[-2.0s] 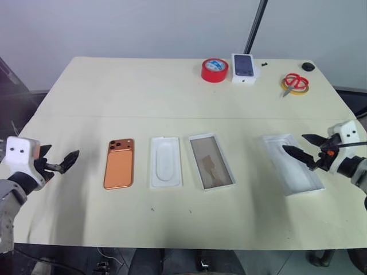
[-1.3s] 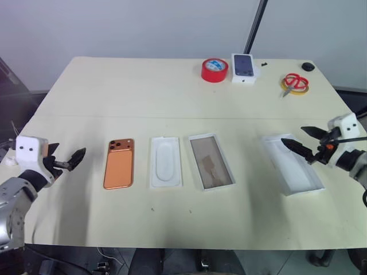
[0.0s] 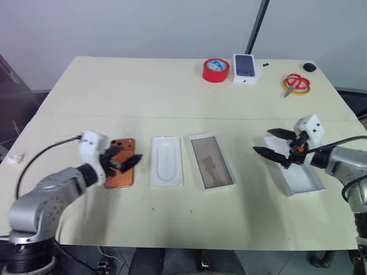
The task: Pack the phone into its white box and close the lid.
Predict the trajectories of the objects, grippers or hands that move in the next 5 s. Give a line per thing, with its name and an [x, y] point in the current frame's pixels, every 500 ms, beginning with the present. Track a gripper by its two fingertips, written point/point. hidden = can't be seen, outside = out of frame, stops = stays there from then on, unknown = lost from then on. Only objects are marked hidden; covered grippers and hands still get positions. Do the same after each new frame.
white insert tray: [166, 162] [166, 162] [174, 164] [173, 160] [175, 144] [183, 142] [192, 149] stops
white box base: [212, 162] [212, 162] [212, 162] [212, 162] [201, 153] [197, 151] stops
left gripper: [143, 155]/[123, 148] [170, 159]/[153, 158] [165, 163]/[161, 166] [164, 157]/[162, 159] [165, 142]/[163, 144] [173, 139]/[171, 141] [183, 142]/[180, 144] [178, 152]/[172, 148] [166, 166]/[153, 151] [163, 168]/[150, 155] [161, 167]/[147, 154]
right gripper: [253, 147]/[267, 131] [228, 171]/[235, 146] [219, 200]/[218, 170] [211, 197]/[210, 185] [192, 181]/[193, 176] [198, 176]/[200, 158] [206, 169]/[209, 148] [204, 159]/[206, 144] [191, 144]/[192, 140] [189, 144]/[190, 140] [191, 150]/[192, 147]

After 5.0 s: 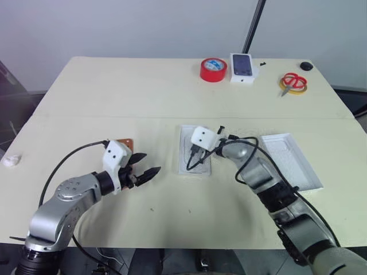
orange phone: [119, 163] [119, 163] [120, 163] [125, 162] [133, 159] [137, 157] [138, 157] [146, 155] [181, 144] [201, 143] [198, 147]
left gripper: [161, 167]/[147, 154] [151, 169]/[138, 160] [126, 165]/[117, 166] [127, 160]/[116, 166] [142, 157]/[129, 164] [147, 155]/[135, 162] [139, 158]/[132, 163] [140, 157]/[137, 161] [176, 146]/[173, 149] [198, 141]/[196, 144] [190, 143]/[186, 144]
right gripper: [191, 150]/[192, 147] [181, 150]/[181, 147] [158, 162]/[158, 158] [149, 167]/[149, 163] [150, 166]/[150, 163] [151, 166]/[151, 163] [152, 165]/[152, 162] [164, 161]/[164, 157] [212, 148]/[212, 146] [238, 144]/[239, 142] [233, 142]/[234, 140]

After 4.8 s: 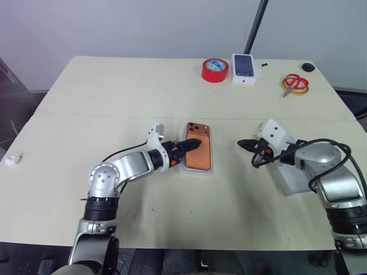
orange phone: [198, 147] [198, 148] [199, 149] [212, 157] [236, 173] [238, 174] stops
white box base: [197, 150] [198, 150] [199, 150] [211, 158] [236, 173] [238, 175] stops
white box lid with orange phone picture: [293, 164] [293, 164] [293, 164] [296, 166] [299, 168] [298, 167] [296, 166] [288, 152] [239, 160] [214, 166] [226, 158]
left gripper: [201, 141]/[197, 144] [173, 145]/[171, 145] [167, 147]/[166, 145] [196, 153]/[195, 151] [216, 166]/[214, 164] [204, 162]/[203, 160] [193, 158]/[192, 155] [192, 169]/[190, 164] [179, 151]/[177, 148] [187, 153]/[186, 150] [211, 154]/[209, 151]
right gripper: [237, 143]/[238, 141] [226, 142]/[227, 140] [218, 145]/[218, 142] [228, 159]/[228, 157] [254, 174]/[256, 170] [262, 173]/[269, 163] [270, 171]/[282, 156] [268, 156]/[276, 152] [230, 161]/[234, 159] [200, 162]/[205, 161] [224, 149]/[228, 149]

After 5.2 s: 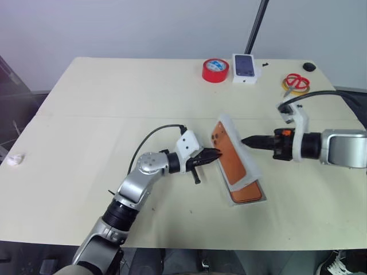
white box lid with orange phone picture: [235, 154] [209, 169] [209, 169] [215, 169] [229, 170] [233, 176] [236, 179] [239, 178] [242, 171] stops
left gripper: [222, 154]/[220, 151] [214, 154]/[213, 151] [184, 159]/[182, 156] [194, 168]/[193, 165] [209, 167]/[208, 164] [207, 169]/[206, 166] [209, 174]/[208, 171] [219, 186]/[218, 183] [223, 178]/[222, 175] [222, 168]/[221, 165] [220, 155]/[219, 152]
right gripper: [241, 141]/[244, 142] [247, 159]/[249, 157] [242, 156]/[244, 154] [233, 161]/[234, 159] [243, 162]/[244, 159] [253, 158]/[255, 155] [261, 159]/[262, 157] [256, 170]/[257, 167] [258, 164]/[259, 161] [258, 162]/[259, 160] [265, 165]/[266, 163]

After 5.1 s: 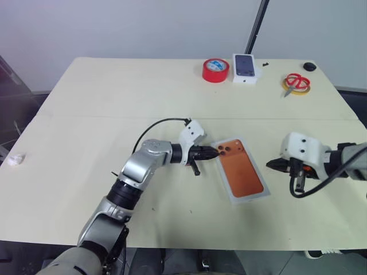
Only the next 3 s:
left gripper: [220, 154]/[218, 151] [228, 152]/[227, 150] [216, 165]/[215, 161] [215, 171]/[214, 168] [223, 168]/[222, 165] [225, 167]/[224, 164] [225, 142]/[224, 139]
right gripper: [266, 166]/[267, 164] [256, 180]/[257, 178] [256, 166]/[258, 164] [257, 157]/[258, 155] [256, 159]/[257, 157] [258, 163]/[259, 161] [263, 172]/[264, 170]

